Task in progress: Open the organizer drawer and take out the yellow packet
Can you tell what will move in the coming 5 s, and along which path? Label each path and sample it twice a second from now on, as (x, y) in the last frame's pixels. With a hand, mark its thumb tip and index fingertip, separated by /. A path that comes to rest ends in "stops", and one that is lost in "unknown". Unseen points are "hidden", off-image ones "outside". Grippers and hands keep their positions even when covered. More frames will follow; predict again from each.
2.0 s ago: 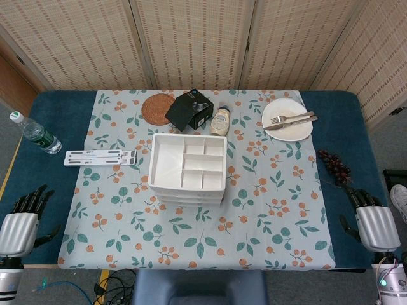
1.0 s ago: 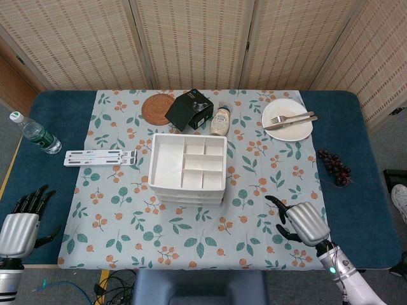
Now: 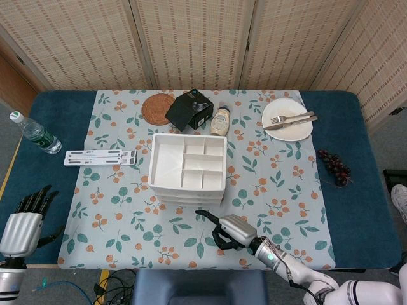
clear plastic drawer: (188, 173) (188, 173) (188, 173) (188, 173) (186, 174) (186, 178) (186, 182) stops
left robot hand: (64, 226)/(58, 191) (64, 227)/(59, 192) (65, 226)/(62, 192) (65, 225)/(61, 191) (64, 225)/(60, 191) (65, 225)/(61, 191) (66, 225)/(63, 191) (68, 225)/(65, 191) (69, 224)/(67, 191) (74, 224)/(73, 189) (76, 224)/(76, 189)
right robot hand: (214, 233)/(196, 212) (214, 223)/(199, 201) (202, 219)/(188, 197) (194, 217)/(180, 196) (189, 217)/(175, 195) (189, 221)/(174, 201) (190, 228)/(175, 205) (192, 241)/(179, 207) (205, 248)/(189, 217) (226, 222)/(202, 201) (223, 214)/(199, 195)

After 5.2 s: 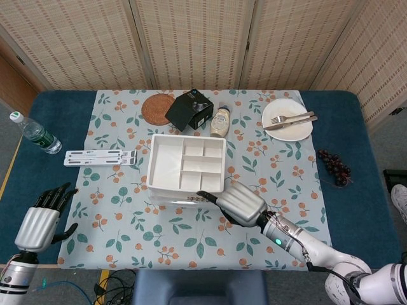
clear plastic drawer: (186, 182) (186, 182) (186, 183) (186, 189) (185, 200) (185, 210) stops
small metal chain: (200, 200) (200, 200) (200, 200) (200, 207) (200, 217) (200, 227) stops
right robot hand: (221, 210)/(197, 193) (216, 212)/(195, 196) (214, 215)/(195, 201) (213, 223)/(194, 209) (214, 233)/(194, 220) (216, 243)/(195, 230) (216, 242)/(193, 229) (214, 227)/(194, 214) (215, 217)/(196, 207) (216, 214)/(198, 208) (216, 214)/(199, 208)

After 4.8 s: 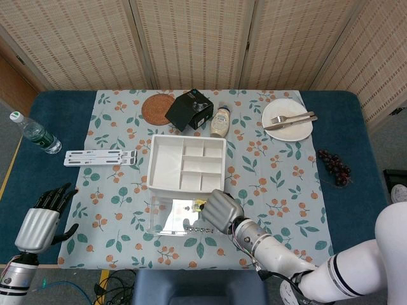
yellow packet: (203, 205) (203, 205) hidden (201, 206) (200, 209) hidden (195, 217) (187, 215) (179, 213) hidden hidden
left robot hand: (78, 224)/(78, 190) (76, 224)/(76, 190) (74, 226)/(73, 191) (74, 226)/(73, 192) (74, 226)/(73, 192) (72, 226)/(71, 192) (74, 226)/(73, 192) (74, 226)/(73, 192) (71, 226)/(69, 193) stops
right robot hand: (218, 214)/(200, 207) (215, 215)/(198, 210) (207, 215)/(187, 210) (218, 211)/(201, 205) (210, 215)/(193, 210) (202, 218)/(184, 214) (212, 222)/(198, 219) (204, 221)/(190, 218) (194, 221)/(178, 218) (185, 222)/(165, 215) (179, 221)/(156, 205)

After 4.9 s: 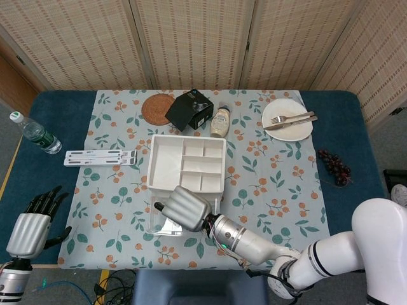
yellow packet: hidden hidden (178, 215) (179, 215) hidden hidden hidden (181, 217) (211, 196) (239, 198) (249, 204)
left robot hand: (71, 227)/(68, 193) (72, 227)/(70, 193) (73, 227)/(71, 193) (72, 227)/(70, 193) (71, 227)/(69, 194) (72, 227)/(69, 194) (72, 227)/(70, 194) (75, 226)/(73, 193) (77, 224)/(76, 190) (79, 222)/(78, 187) (80, 220)/(79, 186)
right robot hand: (179, 221)/(156, 205) (180, 220)/(157, 203) (181, 219)/(160, 205) (181, 219)/(164, 210) (180, 219)/(164, 212) (179, 219)/(166, 213) (176, 219)/(165, 213) (180, 218)/(168, 207) (213, 198)/(203, 184) (242, 200)/(231, 186) (254, 205)/(243, 192)

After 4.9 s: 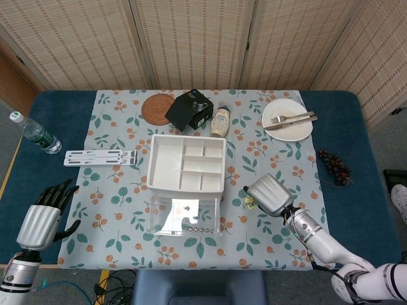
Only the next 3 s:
yellow packet: (251, 201) (244, 215) (240, 224) stops
right robot hand: (255, 203)/(245, 189) (248, 215)/(236, 202) (244, 223)/(225, 205) (263, 208)/(250, 189) (302, 196)/(295, 176) (326, 207)/(326, 179) (341, 219)/(347, 183)

